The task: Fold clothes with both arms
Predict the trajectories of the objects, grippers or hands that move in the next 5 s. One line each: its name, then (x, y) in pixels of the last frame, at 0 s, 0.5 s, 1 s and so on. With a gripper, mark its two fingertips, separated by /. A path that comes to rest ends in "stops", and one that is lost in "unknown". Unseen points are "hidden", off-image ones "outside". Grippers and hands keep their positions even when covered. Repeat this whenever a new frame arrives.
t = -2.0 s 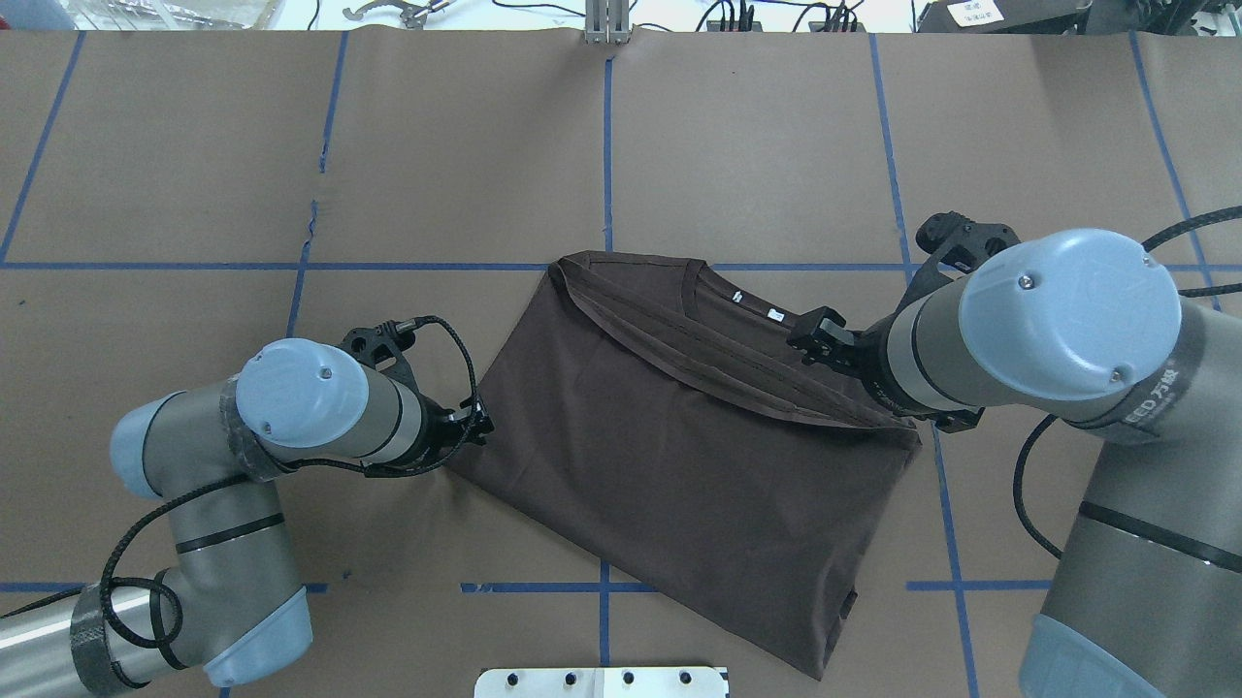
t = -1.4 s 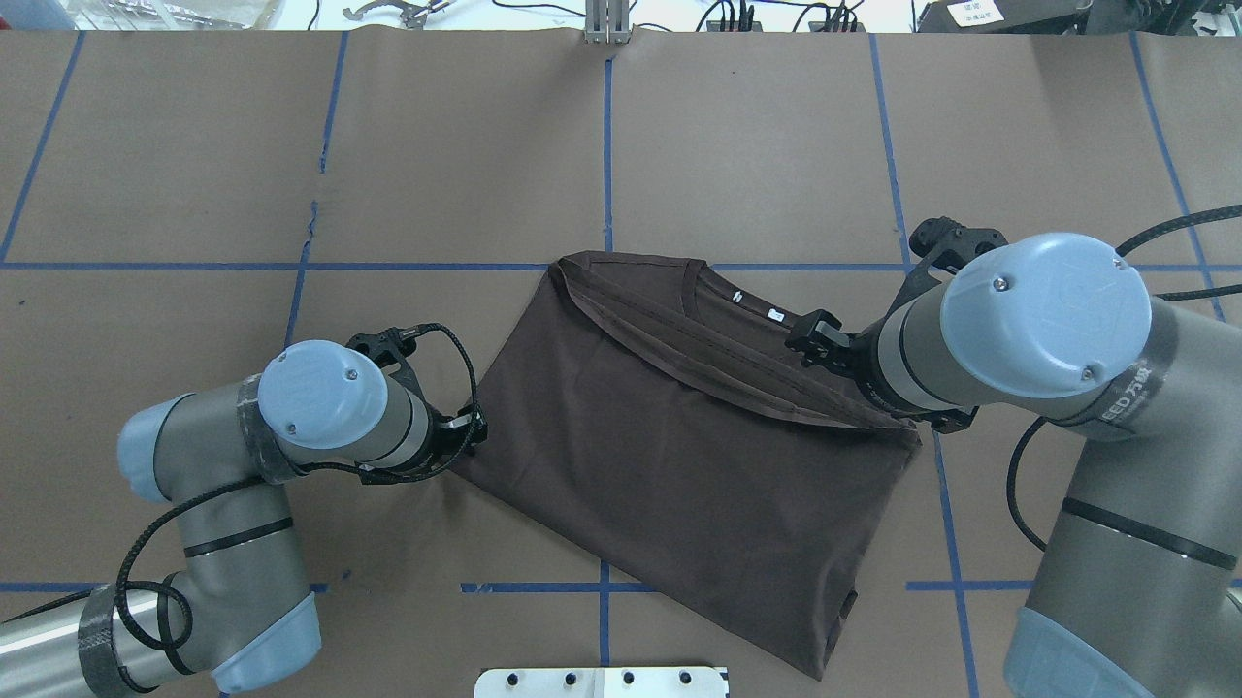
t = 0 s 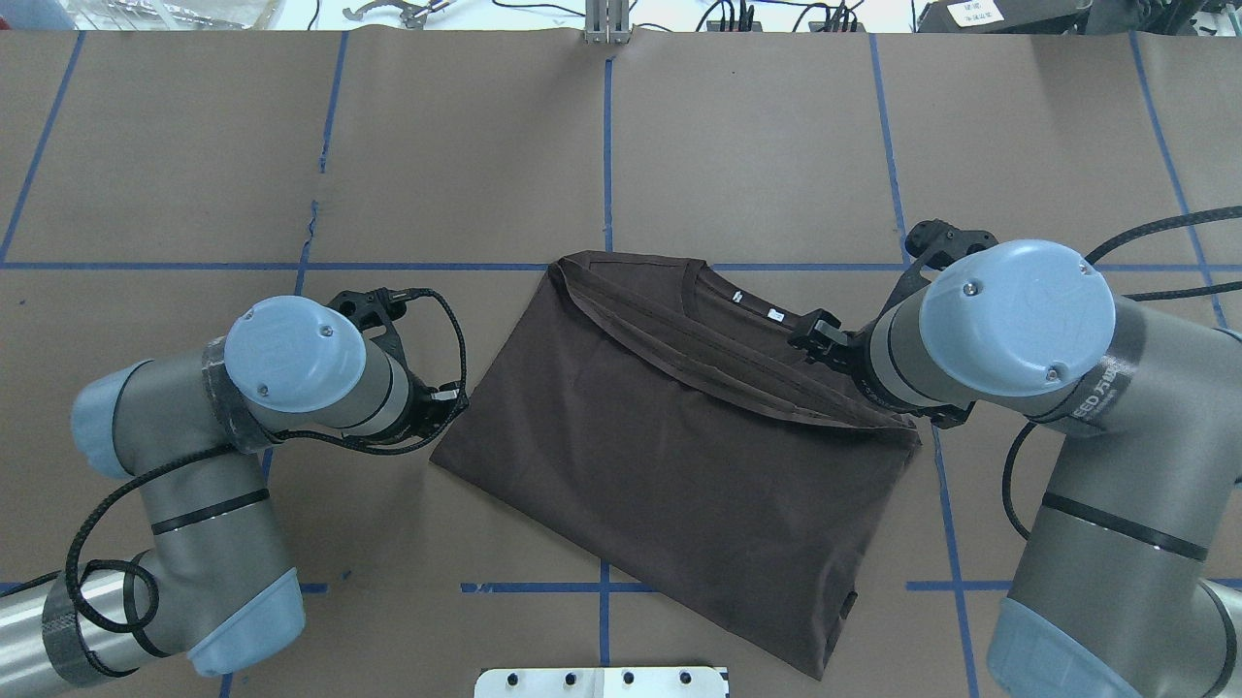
dark brown T-shirt: (691, 446) (691, 446) (691, 446) (691, 446) (691, 446) (688, 446) (674, 435) (645, 408) (619, 350) (606, 326) (598, 312)
robot's left gripper: (429, 429)/(431, 428) (429, 460)/(461, 449) (431, 469)/(464, 457) (429, 469)/(462, 458) (430, 469)/(460, 459) (436, 467)/(455, 460) (452, 451)/(454, 450) (426, 334)/(428, 334) (464, 190)/(466, 190) (476, 138)/(486, 134) (454, 151)/(492, 134)
robot's right gripper: (816, 358)/(898, 402) (800, 352)/(879, 396) (791, 347)/(867, 391) (793, 345)/(869, 389) (794, 344)/(870, 388) (794, 344)/(870, 388) (795, 344)/(871, 388) (791, 344)/(867, 387) (770, 340)/(845, 382) (742, 331)/(813, 372) (690, 373)/(763, 407)

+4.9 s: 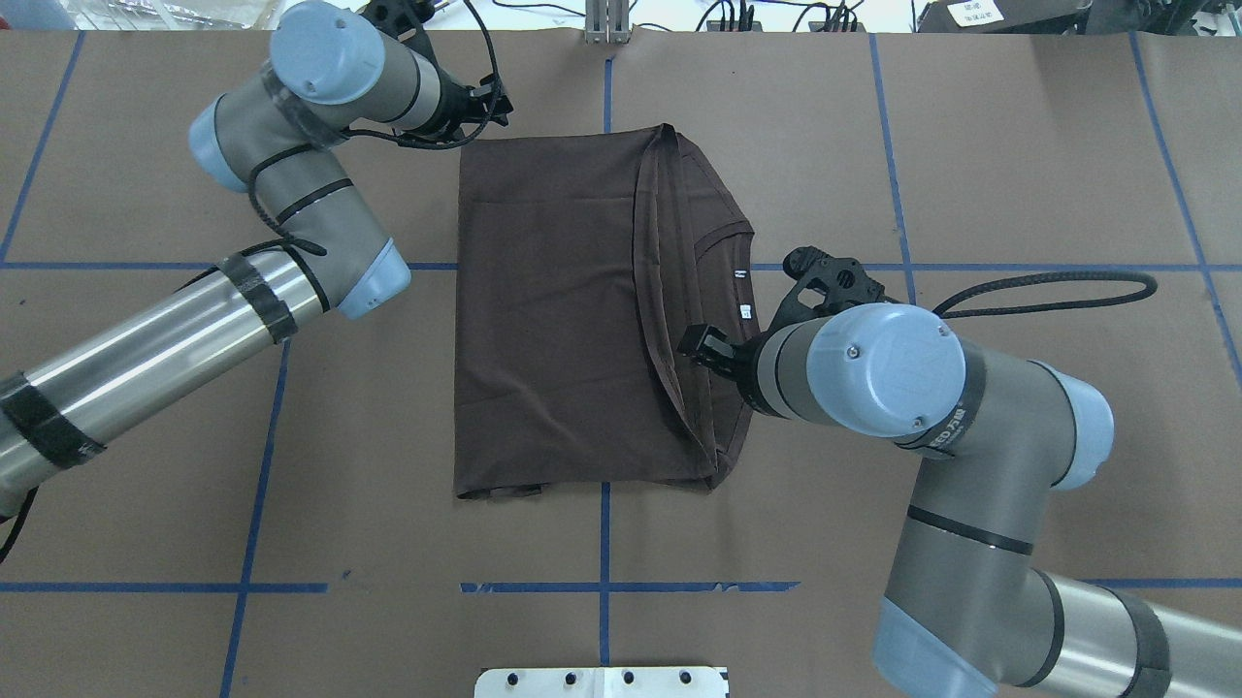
robot's left gripper: (461, 142)/(500, 125) (424, 187)/(462, 170) (418, 193)/(455, 177) stops
robot's right gripper: (699, 361)/(771, 397) (667, 431)/(743, 440) (656, 419)/(727, 404) (678, 403)/(745, 383) (731, 389)/(798, 366) (696, 373)/(765, 359) (672, 320)/(738, 309) (724, 250)/(789, 239) (693, 299)/(760, 311) (685, 431)/(738, 457) (702, 462)/(743, 484)

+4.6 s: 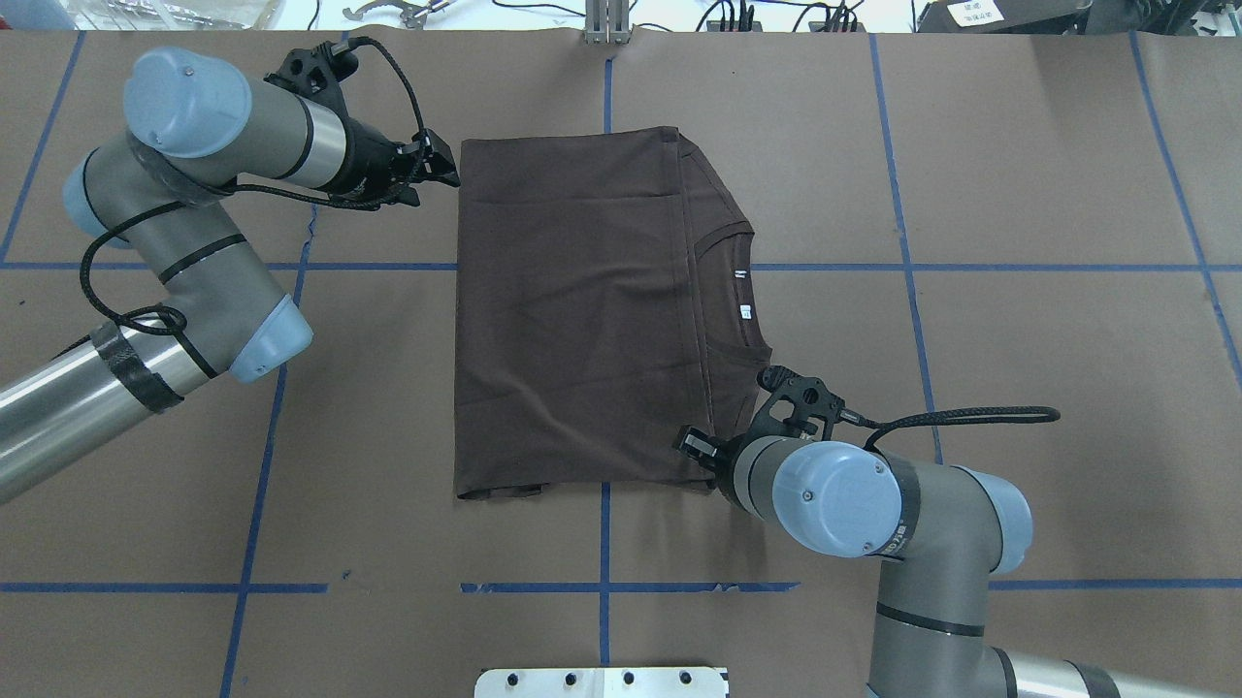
robot's left gripper: (419, 198)/(456, 180) (418, 199)/(456, 181) (412, 204)/(449, 186) (411, 204)/(448, 186) (406, 206)/(444, 189) (402, 209)/(440, 191) (396, 212)/(434, 194) stops
robot's right gripper: (693, 447)/(743, 473) (705, 466)/(732, 480) (703, 456)/(717, 464) (691, 440)/(742, 469) (695, 445)/(741, 471) (694, 447)/(736, 470) (695, 448)/(717, 461) (707, 447)/(708, 448) (694, 432)/(730, 453) stops

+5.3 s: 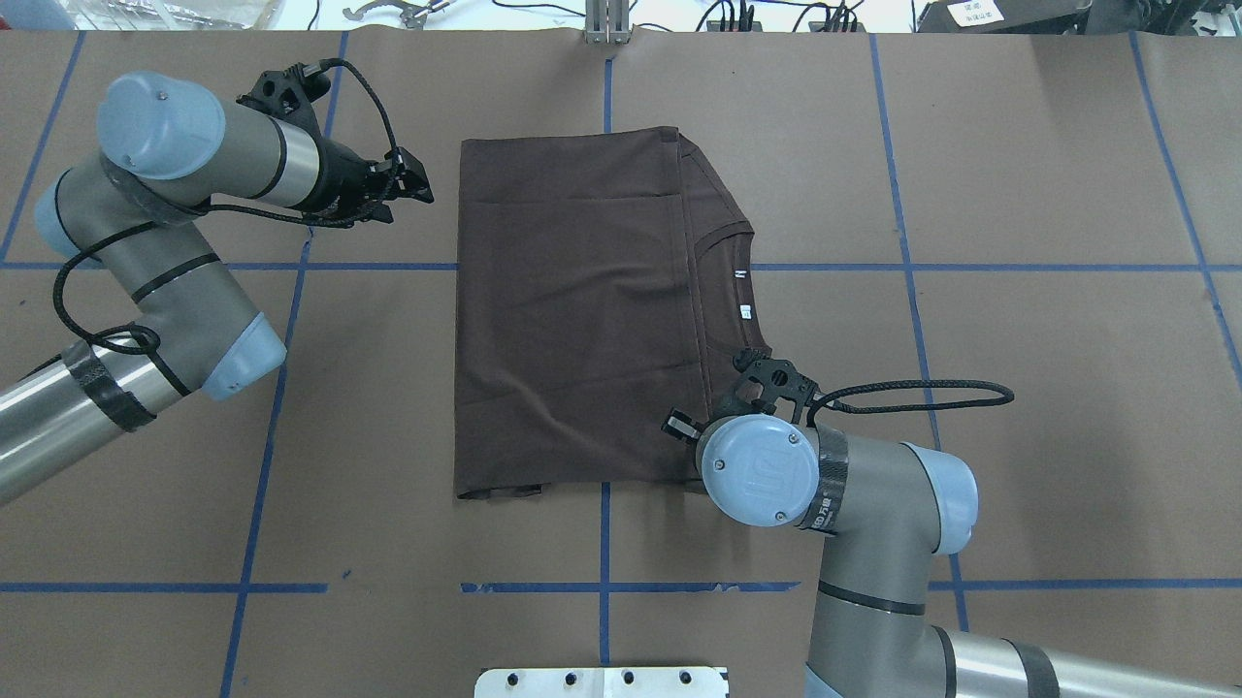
dark brown T-shirt: (602, 312) (602, 312) (602, 314) (606, 327) (613, 343) (617, 349) (619, 354) (619, 356) (625, 377) (632, 361) (633, 322)
robot's left gripper: (392, 215)/(429, 197) (392, 215)/(429, 196) (393, 215)/(430, 197) (406, 225)/(443, 205) (438, 366)/(475, 342) (442, 487)/(480, 463) (451, 526)/(483, 508) (469, 519)/(470, 519) (483, 518)/(484, 517) (501, 449)/(502, 449) (498, 315)/(499, 314)
robot's right gripper: (700, 437)/(737, 458) (701, 439)/(735, 457) (712, 448)/(716, 451) (712, 455)/(715, 457) (721, 487)/(724, 489) (721, 494)/(724, 496) (720, 496)/(723, 497) (719, 495)/(722, 497) (726, 515)/(729, 516) (731, 433)/(734, 435) (723, 313)/(726, 315)

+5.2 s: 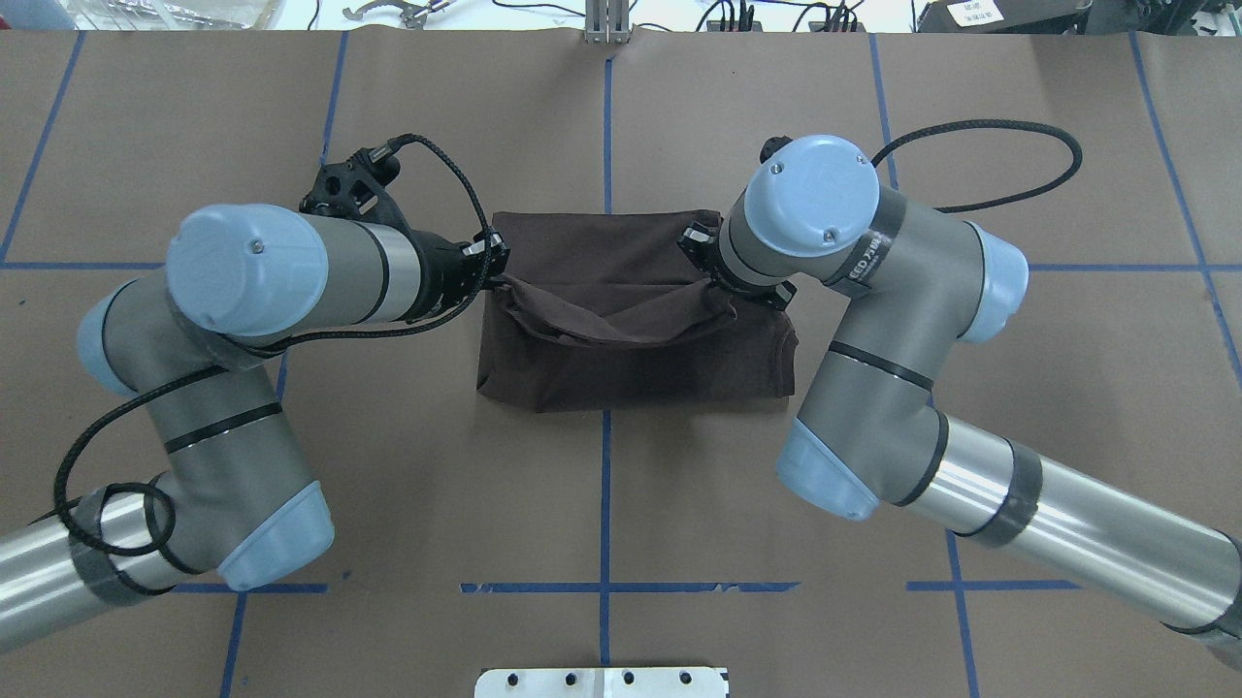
dark brown T-shirt: (633, 310) (627, 281) stops
robot's left gripper: (498, 276)/(499, 275) (480, 168)/(484, 166) (389, 143)/(449, 123) (256, 163)/(324, 166) outside/(15, 143) outside outside outside outside stops
robot's right gripper: (718, 279)/(721, 281) (706, 188)/(711, 191) (717, 110)/(772, 134) (895, 119)/(961, 130) (1138, 103)/(1209, 102) outside outside outside outside outside outside

